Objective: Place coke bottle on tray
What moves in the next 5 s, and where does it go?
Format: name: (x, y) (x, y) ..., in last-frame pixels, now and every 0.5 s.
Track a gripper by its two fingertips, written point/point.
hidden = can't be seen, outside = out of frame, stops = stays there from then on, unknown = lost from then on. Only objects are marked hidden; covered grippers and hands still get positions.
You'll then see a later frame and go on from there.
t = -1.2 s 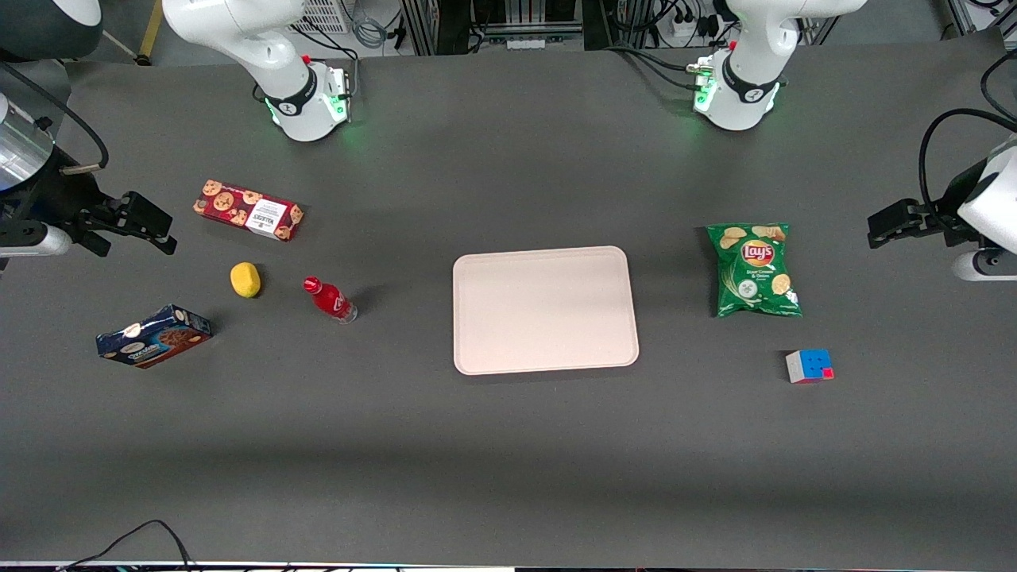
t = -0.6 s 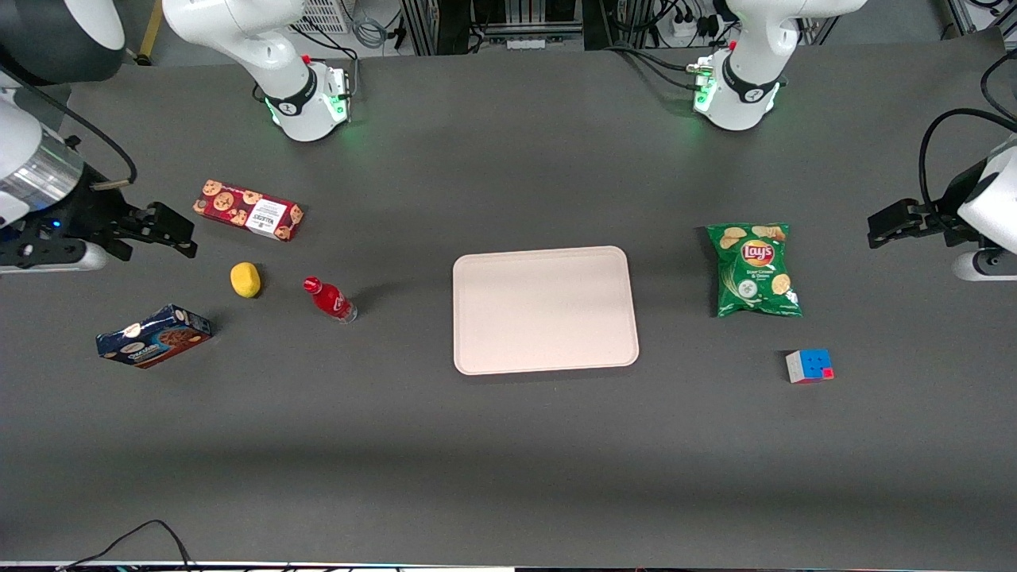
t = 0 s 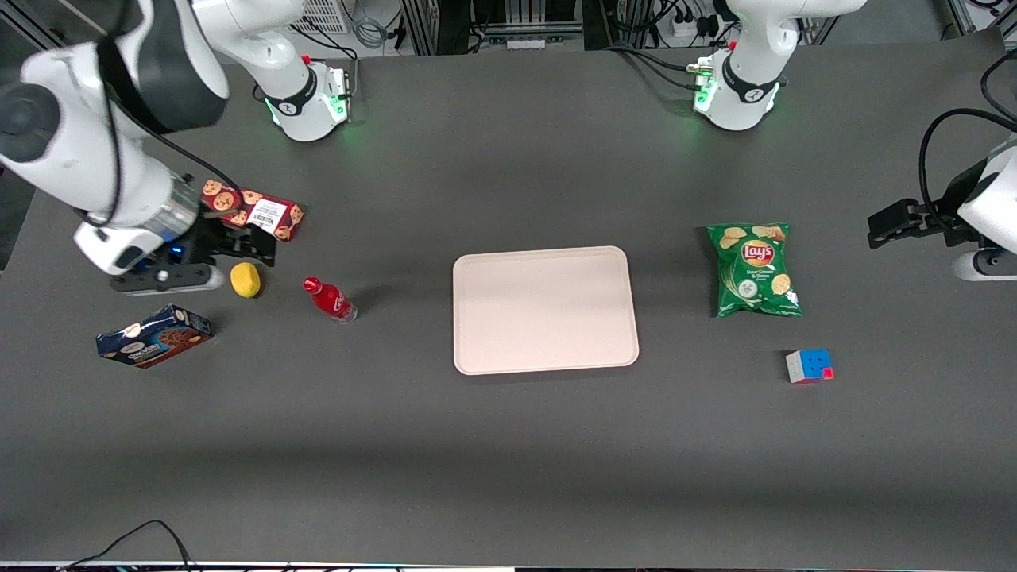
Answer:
red coke bottle: (331, 299) (331, 299) (331, 299) (331, 300) (332, 299) (346, 274) (359, 249) (426, 276) (468, 302) (475, 313) (475, 315)
gripper: (216, 267)/(271, 262) (284, 289)/(331, 283) (297, 292)/(341, 287) (303, 290)/(339, 286) (310, 292)/(326, 290) (280, 267)/(299, 264) (323, 223)/(344, 222) (427, 252)/(446, 253) (460, 292)/(477, 293) (465, 301)/(481, 302) (460, 302)/(486, 304)

